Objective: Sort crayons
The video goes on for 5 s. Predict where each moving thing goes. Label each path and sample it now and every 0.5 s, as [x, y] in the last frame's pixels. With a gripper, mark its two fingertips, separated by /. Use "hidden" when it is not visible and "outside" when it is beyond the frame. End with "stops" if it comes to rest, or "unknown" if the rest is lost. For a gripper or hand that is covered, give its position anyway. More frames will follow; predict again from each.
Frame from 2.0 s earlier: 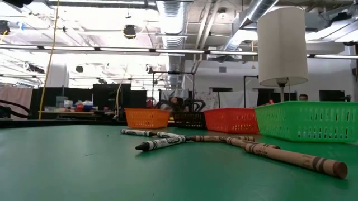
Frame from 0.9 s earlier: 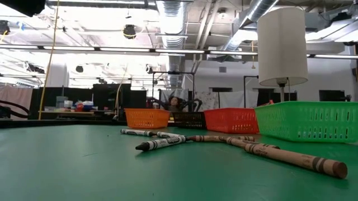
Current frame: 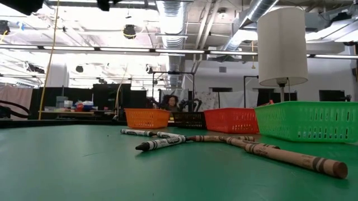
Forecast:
black crayon: hidden [157, 18] [157, 56] [158, 92] [160, 104] [154, 108] hidden hidden hidden hidden hidden
robot's left gripper: outside [133, 27]/[142, 24] [135, 26]/[144, 22] [135, 27]/[144, 23] [135, 27]/[144, 23] [135, 27]/[144, 23] [135, 27]/[144, 22] [131, 4]/outside outside outside [124, 18]/outside
robot's right gripper: outside [152, 3]/[152, 3] [156, 45]/[156, 45] [155, 83]/[155, 83] [163, 94]/[163, 94] [152, 104]/[152, 104] [150, 103]/[154, 105] [154, 74]/[159, 76] outside/[194, 2] outside outside

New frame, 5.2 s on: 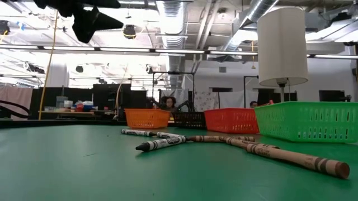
black crayon: [173, 136] [173, 136] [173, 136] [173, 136] [173, 136] [172, 136] [170, 136] [166, 116] [158, 86] hidden hidden
black crayon: [138, 133] [138, 133] [138, 133] [138, 133] [138, 133] [137, 133] [129, 133] stops
robot's left gripper: [124, 24]/[122, 6] [128, 53]/[126, 38] [125, 58]/[121, 43] [116, 37]/[113, 22] [115, 44]/[113, 28] [114, 45]/[112, 30] [113, 46]/[112, 32] [115, 45]/[114, 31] outside outside outside
robot's right gripper: outside [249, 5]/[245, 12] [225, 68]/[222, 68] [179, 65]/[182, 68] [173, 118]/[178, 118] [164, 128]/[171, 128] [164, 140]/[169, 140] [160, 130]/[160, 130] [147, 52]/[147, 52] outside outside

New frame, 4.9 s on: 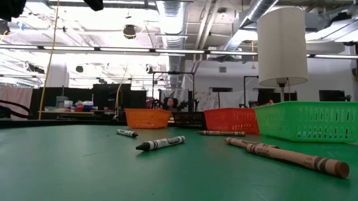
black crayon: hidden hidden hidden hidden hidden hidden hidden [148, 68] [155, 99] [149, 93] [147, 100]
robot's left gripper: outside outside outside outside outside outside outside [127, 38]/[135, 31] [129, 59]/[136, 52] stops
robot's right gripper: outside outside outside outside outside outside outside [148, 56]/[148, 56] [158, 100]/[158, 100] [153, 97]/[153, 97] [148, 101]/[148, 101]

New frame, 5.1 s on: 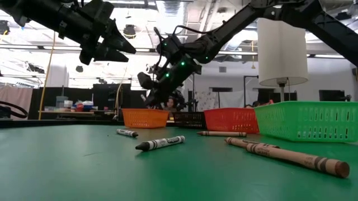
black crayon: [127, 133] [127, 133] [127, 133] [127, 133] [127, 133] [131, 133] [140, 129] [162, 95] [186, 16] hidden hidden
robot's left gripper: [129, 60]/[136, 52] [130, 60]/[136, 52] [128, 69]/[128, 61] [137, 91]/[128, 90] [135, 121]/[122, 124] [121, 134]/[109, 136] [117, 135]/[116, 135] [150, 108]/[150, 108] [178, 18]/[178, 18] outside outside
robot's right gripper: [148, 103]/[148, 103] [149, 104]/[151, 105] [167, 60]/[169, 61] outside outside/[213, 0] [199, 20]/[200, 22] [198, 12]/[199, 14] outside outside outside outside

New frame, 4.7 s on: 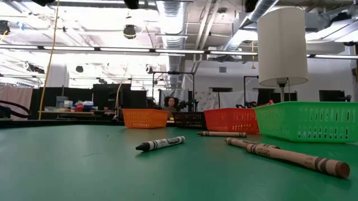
robot's left gripper: outside outside outside outside outside outside [169, 30]/[169, 30] [153, 48]/[149, 41] [186, 53]/[185, 47] [212, 116]/[212, 116] [200, 155]/[199, 157]

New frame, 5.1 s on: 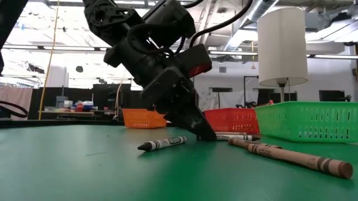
black crayon: [228, 137] [224, 117] [219, 88] hidden hidden hidden hidden hidden hidden hidden [161, 68]
robot's left gripper: [199, 156]/[199, 157] [206, 143]/[206, 143] [204, 47]/[204, 47] outside outside outside outside outside outside [150, 32]/[157, 27] [146, 54]/[151, 52]
robot's right gripper: outside outside outside outside outside outside outside outside outside outside [165, 41]/[165, 41]

